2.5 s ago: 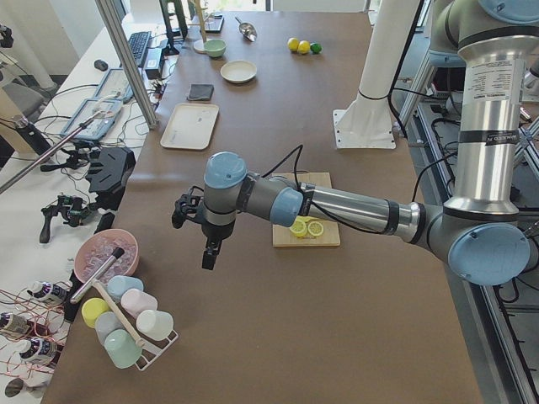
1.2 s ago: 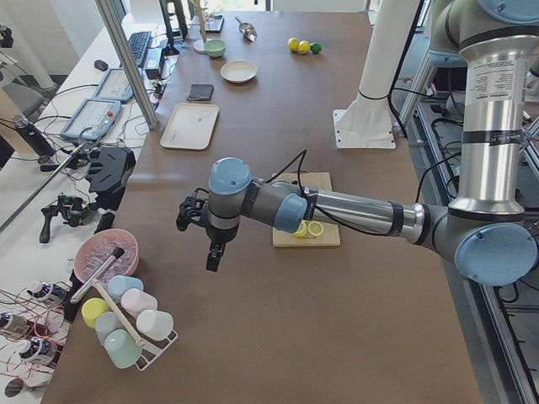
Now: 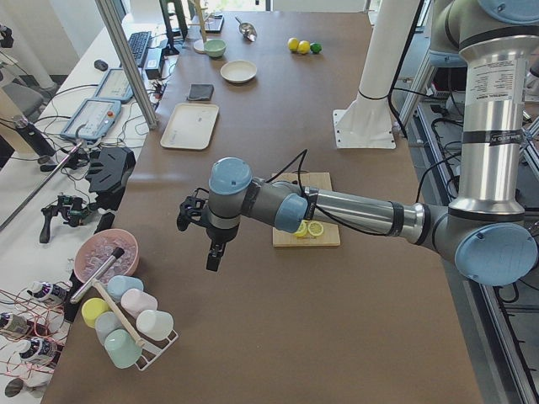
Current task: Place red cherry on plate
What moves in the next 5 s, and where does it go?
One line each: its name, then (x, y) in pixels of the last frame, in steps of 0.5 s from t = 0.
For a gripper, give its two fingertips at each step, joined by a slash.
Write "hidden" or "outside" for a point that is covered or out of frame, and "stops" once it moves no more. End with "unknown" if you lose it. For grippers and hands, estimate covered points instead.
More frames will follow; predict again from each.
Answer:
round cream plate: (238, 72) (238, 72) (238, 72) (238, 72) (238, 72) (238, 72) (238, 72) (237, 74) (235, 78) (233, 83) (240, 95)
robot's left gripper: (213, 268)/(222, 241) (213, 267)/(221, 240) (214, 268)/(222, 241) (213, 267)/(222, 240) (205, 262)/(215, 236) (198, 268)/(209, 242) (197, 272)/(206, 245) (197, 270)/(206, 243) stops
robot's right gripper: (258, 7)/(259, 0) (257, 7)/(258, 0) (258, 7)/(259, 0) (257, 12)/(257, 6) (246, 32)/(247, 25) (240, 54)/(240, 47) (243, 68)/(243, 60) (243, 69)/(243, 67) (238, 70)/(238, 69) (235, 71)/(235, 71) (244, 94)/(244, 94)

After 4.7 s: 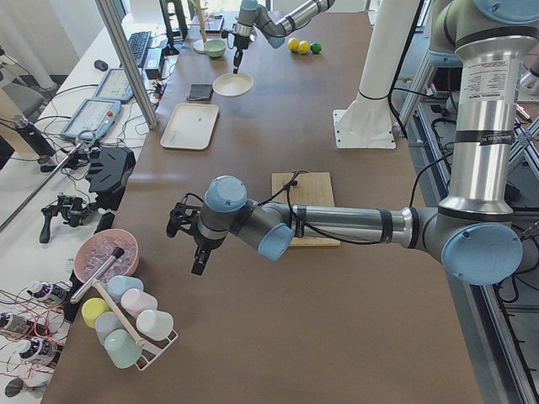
round cream plate: (232, 84) (244, 102) (255, 119) (260, 128) stops
pair of dark red cherries: (291, 185) (291, 185) (291, 185) (291, 185) (291, 185) (291, 185) (291, 185) (291, 185) (291, 185) (291, 185) (287, 173)
robot's left gripper: (197, 269)/(206, 242) (199, 268)/(208, 240) (198, 266)/(207, 238) (192, 253)/(201, 226) (212, 212)/(216, 189) (252, 189)/(251, 169) (278, 187)/(274, 170) (284, 192)/(280, 177) (287, 194)/(284, 181) (287, 191)/(286, 184) (286, 182)/(286, 181)
robot's right gripper: (236, 76)/(236, 76) (250, 104)/(250, 104) (258, 115)/(258, 115) (255, 113)/(255, 109) (242, 87)/(244, 83) (238, 75)/(240, 71) stops

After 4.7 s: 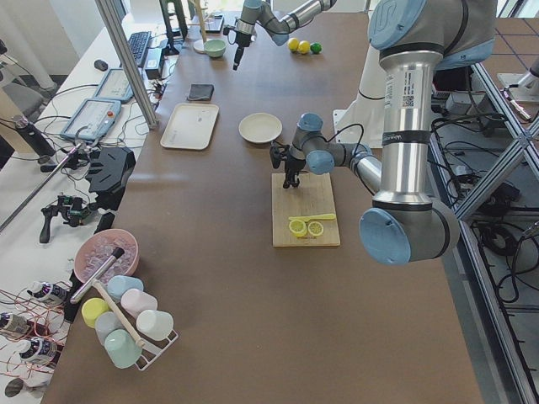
pair of dark red cherries: (291, 185) (285, 165) (279, 146) (277, 130) (276, 119) (271, 119) (266, 120) (262, 121) (259, 124) stops
robot's left gripper: (287, 187)/(286, 184) (285, 179)/(284, 178) (273, 153)/(272, 152) (273, 125)/(272, 124) (273, 117)/(273, 116) (266, 114)/(266, 113) (261, 115)/(260, 114) (258, 119)/(258, 118) (259, 128)/(256, 113) (253, 129)/(250, 110) (227, 153)/(231, 133)
robot's right gripper: (235, 72)/(238, 67) (236, 72)/(238, 67) (237, 71)/(240, 66) (239, 71)/(241, 67) (239, 72)/(242, 67) (242, 71)/(244, 66) (242, 71)/(244, 66) (243, 71)/(245, 67) (243, 71)/(245, 67) (243, 71)/(245, 66) (244, 60)/(245, 55)

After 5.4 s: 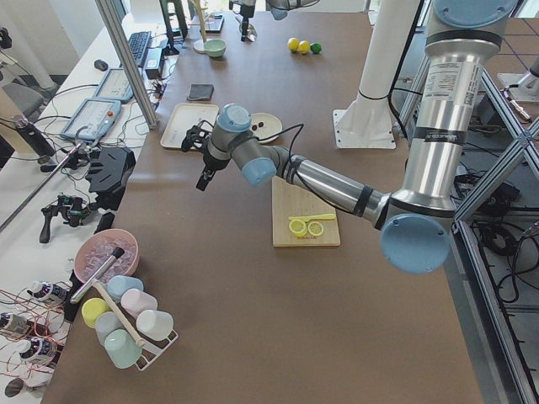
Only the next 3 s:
robot's left gripper: (200, 191)/(212, 171) (193, 246)/(204, 222) (200, 270)/(209, 242) (208, 261)/(216, 233) (216, 267)/(222, 239) stops
robot's right gripper: (244, 42)/(244, 35) (256, 20)/(255, 12) (263, 5)/outside (264, 1)/outside (263, 6)/outside stops

